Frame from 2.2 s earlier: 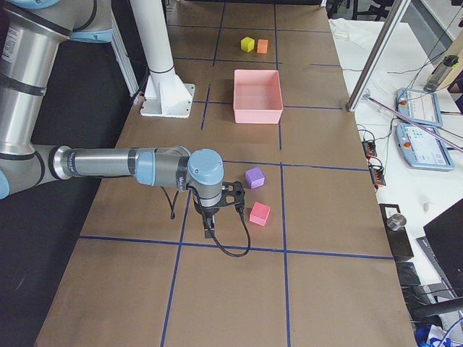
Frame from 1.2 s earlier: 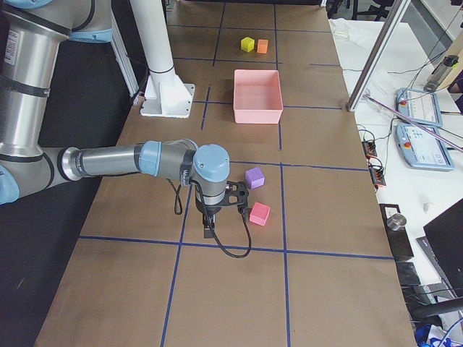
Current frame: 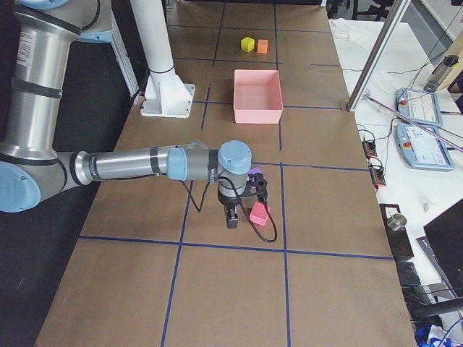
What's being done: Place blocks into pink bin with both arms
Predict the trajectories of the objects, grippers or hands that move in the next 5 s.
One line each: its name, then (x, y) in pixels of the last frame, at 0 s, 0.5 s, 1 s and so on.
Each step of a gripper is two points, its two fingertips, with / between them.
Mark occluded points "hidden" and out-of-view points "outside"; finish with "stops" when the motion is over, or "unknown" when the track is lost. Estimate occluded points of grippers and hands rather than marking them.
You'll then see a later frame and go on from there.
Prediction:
red-pink block: (260, 214) (260, 214) (260, 214) (260, 214) (260, 215) (261, 211) (266, 200) (272, 157) (263, 131) (253, 105) (251, 102)
robot's left gripper: outside outside outside outside outside outside outside outside outside (248, 10)/(243, 12) (248, 24)/(241, 29)
robot's right gripper: (228, 200)/(231, 224) (249, 195)/(251, 217) (258, 201)/(255, 222) (259, 202)/(253, 222) (261, 202)/(255, 221) (261, 209)/(255, 226) (267, 197)/(263, 209) (273, 150)/(272, 162) (258, 104)/(258, 115) (252, 93)/(250, 102) (252, 94)/(249, 105)

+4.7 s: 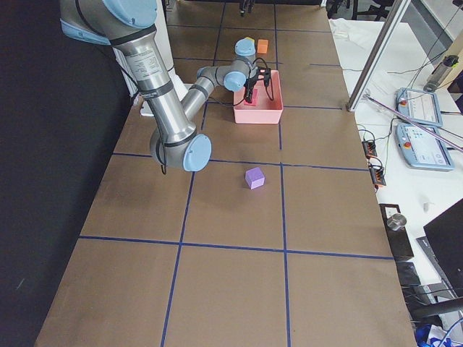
red-pink block: (250, 97) (251, 105) (252, 110) (252, 110) (252, 110) (252, 110) hidden hidden hidden (252, 110) (252, 110)
yellow block: (247, 44) (247, 44) (248, 44) (248, 44) (248, 45) hidden hidden (253, 57) (251, 71) (249, 85) (249, 85)
robot's left gripper: (249, 14)/(242, 17) (248, 29)/(240, 34) (250, 38)/(243, 43) (251, 39)/(244, 45) (251, 40)/(244, 46) (249, 45)/(243, 50) (250, 52)/(247, 54) (253, 59)/(252, 60) (250, 70)/(248, 74) stops
robot's right gripper: (252, 94)/(250, 103) (251, 91)/(248, 105) (247, 81)/(243, 96) (250, 81)/(246, 96) (251, 82)/(246, 97) (249, 96)/(245, 111) (257, 122)/(254, 138) (266, 141)/(262, 157) (265, 152)/(259, 167) (270, 157)/(258, 170) (267, 166)/(252, 177)

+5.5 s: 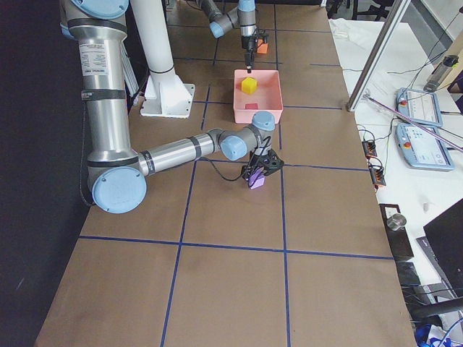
purple block: (255, 178) (255, 178) (256, 176) (258, 169) (255, 144) (250, 110) (246, 89) (245, 98) (248, 98) stops
robot's left gripper: (253, 69)/(251, 73) (253, 66)/(250, 70) (253, 64)/(251, 68) (253, 62)/(250, 66) (249, 54)/(246, 57) (248, 40)/(247, 44) (257, 29)/(255, 34) (259, 31)/(259, 37) (262, 37)/(262, 44) (262, 39)/(262, 47) (263, 42)/(263, 49)
robot's right gripper: (265, 172)/(248, 180) (265, 168)/(248, 176) (260, 173)/(244, 180) (259, 174)/(248, 179) (269, 128)/(259, 134) (256, 91)/(248, 99) (247, 81)/(240, 88) (249, 79)/(240, 88) (251, 75)/(240, 88) (254, 80)/(242, 92) (256, 82)/(244, 95)

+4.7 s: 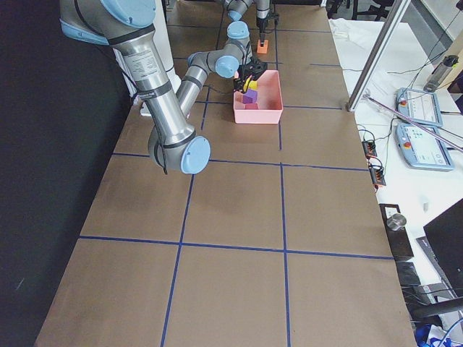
orange block: (263, 46) (263, 47) (261, 54) (259, 65) (260, 76) (266, 87) stops
robot's left gripper: (262, 40)/(262, 47) (263, 43)/(263, 50) (266, 47)/(266, 51) (264, 54)/(266, 56) (258, 76)/(259, 78) (261, 77)/(262, 79) (256, 59)/(257, 60) (257, 30)/(259, 31) (259, 4)/(257, 7) outside outside
robot's right gripper: (255, 80)/(243, 93) (256, 84)/(244, 96) (255, 94)/(242, 107) (252, 108)/(240, 123) (252, 114)/(239, 129) (251, 115)/(238, 130) (251, 122)/(239, 137) (250, 145)/(241, 164) (251, 173)/(245, 195) (247, 181)/(246, 205) (245, 186)/(245, 210)

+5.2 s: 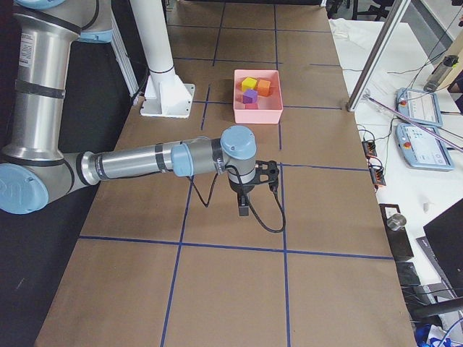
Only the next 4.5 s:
robot's right gripper: (243, 190)/(244, 214) (231, 199)/(232, 223) (225, 202)/(225, 226) (222, 201)/(222, 227) (222, 202)/(221, 227) (221, 202)/(219, 227) (219, 207)/(219, 232) (215, 210)/(217, 235) stops

